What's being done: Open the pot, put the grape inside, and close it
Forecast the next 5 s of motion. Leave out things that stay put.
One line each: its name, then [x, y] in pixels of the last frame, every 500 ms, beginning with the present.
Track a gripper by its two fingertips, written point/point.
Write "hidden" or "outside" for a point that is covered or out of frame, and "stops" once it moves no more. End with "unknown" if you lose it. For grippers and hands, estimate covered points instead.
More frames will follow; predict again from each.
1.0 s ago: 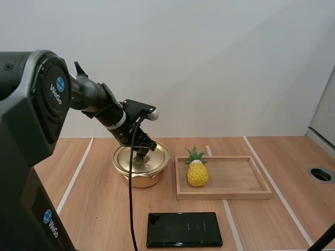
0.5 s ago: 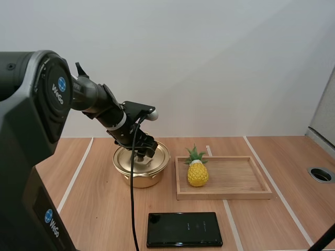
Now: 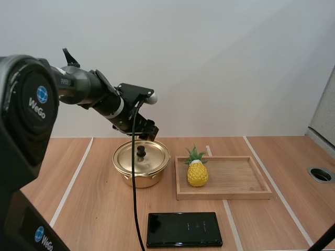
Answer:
robot's left gripper: [135, 132]/[154, 138] [119, 64]/[143, 73] [101, 7]/[131, 14] outside outside outside outside outside [25, 9]/[25, 9] [99, 139]/[99, 139] [112, 162]/[113, 162]
robot's right gripper: outside outside outside outside outside outside outside outside [311, 37]/[311, 37] [250, 152]/[250, 152] [243, 171]/[243, 171]

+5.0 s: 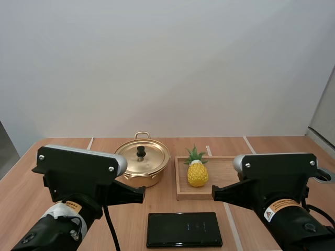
robot's left gripper: [112, 162]/[113, 162] [107, 164]/[108, 164] [104, 165]/[104, 165] [112, 177]/[112, 177] [112, 178]/[112, 178] [112, 178]/[112, 178] [106, 179]/[106, 179] stops
robot's right gripper: [243, 171]/[243, 171] [241, 177]/[241, 177] [239, 187]/[239, 187] stops

